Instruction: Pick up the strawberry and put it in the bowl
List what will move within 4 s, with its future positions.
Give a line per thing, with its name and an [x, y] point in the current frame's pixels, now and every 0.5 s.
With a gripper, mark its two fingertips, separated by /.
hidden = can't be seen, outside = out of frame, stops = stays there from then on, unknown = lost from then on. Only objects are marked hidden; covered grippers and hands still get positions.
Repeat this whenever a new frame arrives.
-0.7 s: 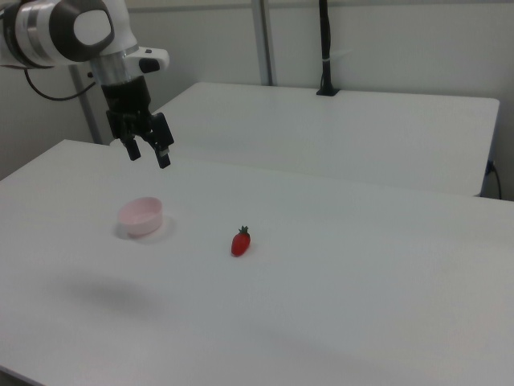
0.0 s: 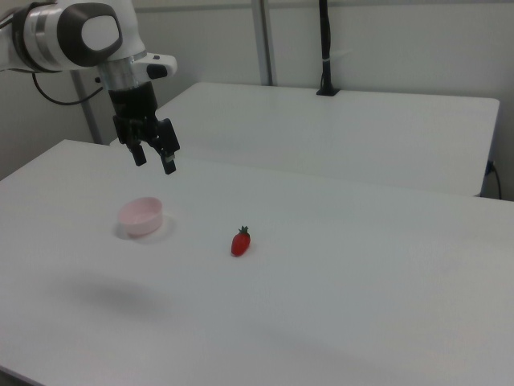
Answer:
red strawberry: [241, 242] [241, 242] [241, 242] [240, 242] [235, 240] [187, 206] [166, 202] [154, 209] [142, 217]
gripper: [171, 171]/[145, 164] [191, 182]/[162, 176] [237, 208]/[206, 201] [251, 237]/[225, 231] [249, 246]/[235, 243] [208, 212]/[195, 210] [156, 197]/[145, 195] [153, 204]/[130, 200] [160, 177]/[133, 176]

